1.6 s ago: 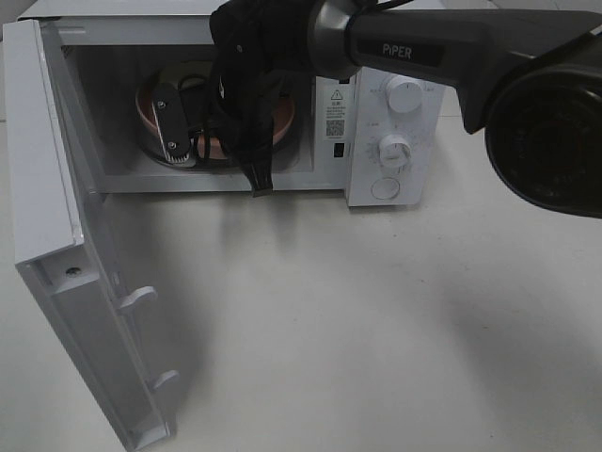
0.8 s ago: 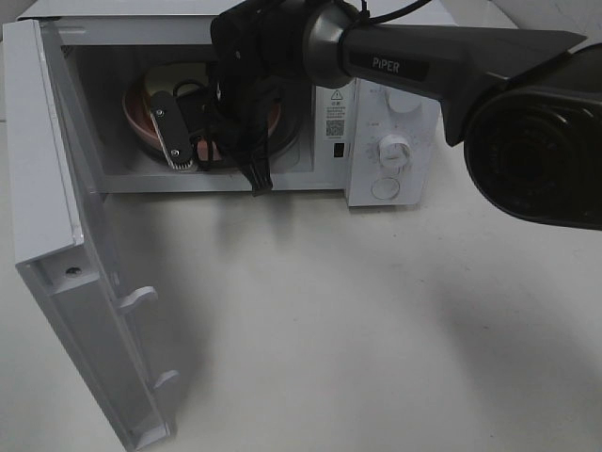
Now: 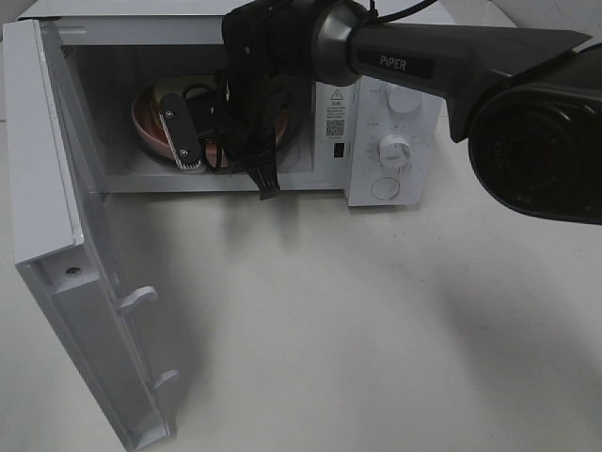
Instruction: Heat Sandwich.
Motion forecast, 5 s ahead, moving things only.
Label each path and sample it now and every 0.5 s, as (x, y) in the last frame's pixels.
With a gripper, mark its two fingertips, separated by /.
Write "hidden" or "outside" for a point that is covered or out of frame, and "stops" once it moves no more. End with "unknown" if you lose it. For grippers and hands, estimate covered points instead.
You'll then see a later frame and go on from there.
right gripper: (232, 137)/(235, 150) (231, 132)/(233, 159) (229, 125)/(232, 168) (229, 117)/(231, 163) (226, 114)/(228, 162) (233, 119)/(235, 169) (250, 126)/(250, 178) (270, 133)/(270, 187) (314, 150)/(311, 208) (379, 168)/(363, 234) (444, 186)/(414, 261)

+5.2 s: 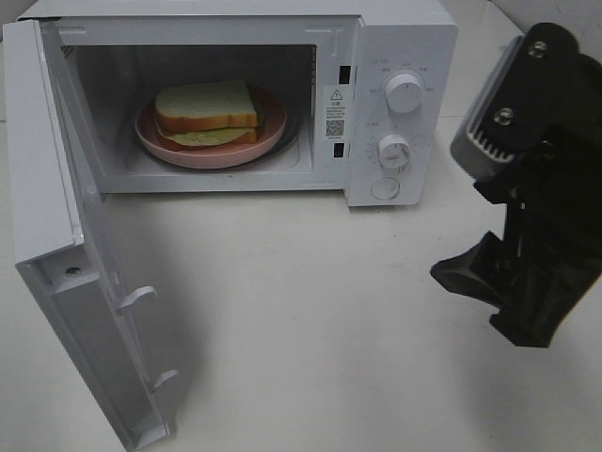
right gripper: (470, 193)/(435, 271) (600, 292)/(588, 350) outside outside outside outside outside outside outside outside outside

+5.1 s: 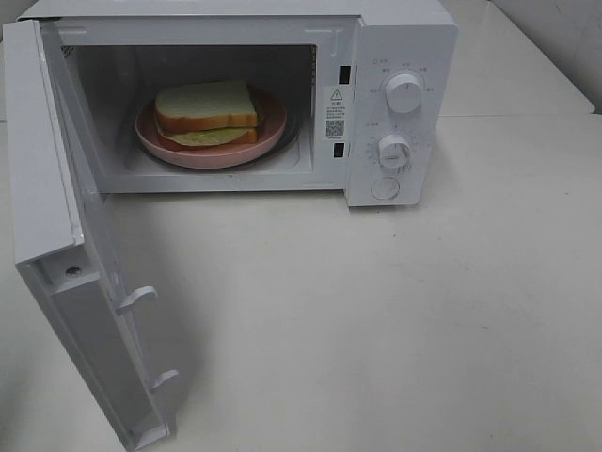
white microwave door: (83, 234) (83, 234) (83, 234) (83, 234) (83, 234) (179, 165) (195, 120) (196, 127) (196, 126) (195, 121) (194, 116)
left gripper: outside outside outside outside (23, 111)/(24, 119) (92, 115)/(95, 123) (136, 110)/(140, 119) (204, 99)/(208, 108) (255, 87)/(259, 95) (285, 77)/(290, 84) (309, 72)/(314, 78)

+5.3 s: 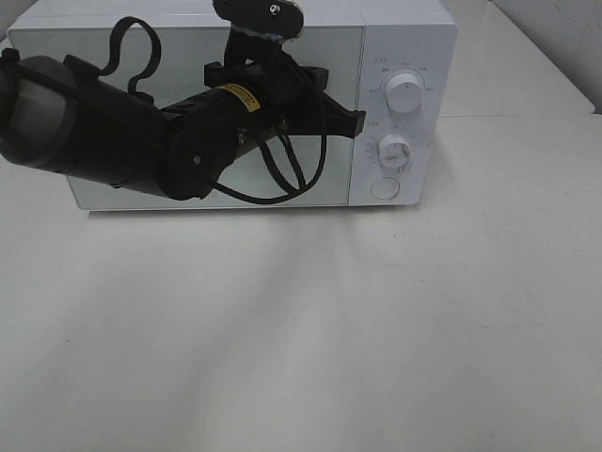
left gripper: (322, 72)/(327, 77) (323, 72)/(329, 78) (308, 73)/(314, 79) (319, 133)/(324, 140) (270, 238)/(278, 234) (107, 267)/(119, 253) outside outside outside outside outside

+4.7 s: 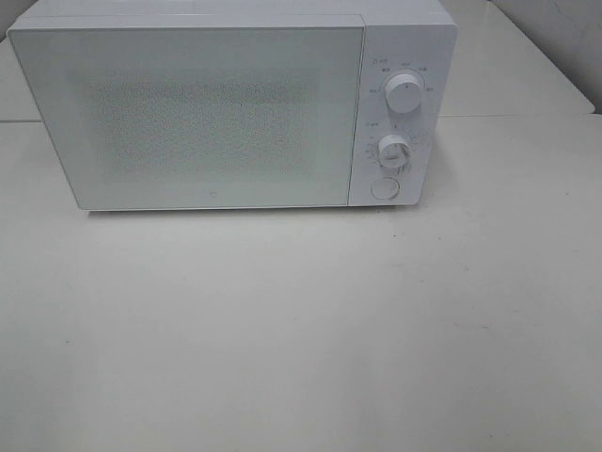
right gripper: outside outside outside outside outside outside outside (510, 142)/(580, 144) (418, 150)/(491, 151) (389, 158)/(461, 159) (374, 177)/(446, 179)

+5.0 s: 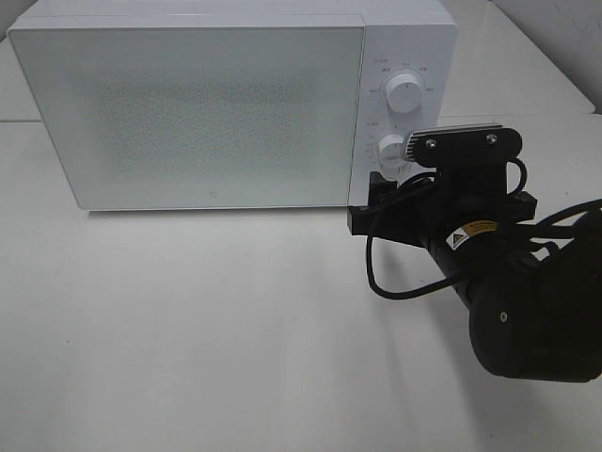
right gripper: (374, 177)/(446, 179) (370, 161)/(440, 163) (362, 150)/(428, 152) (363, 147)/(422, 149) (376, 148)/(411, 150) (376, 147)/(411, 150) (379, 144)/(410, 155) (386, 137)/(403, 165) (397, 135)/(392, 167) stops

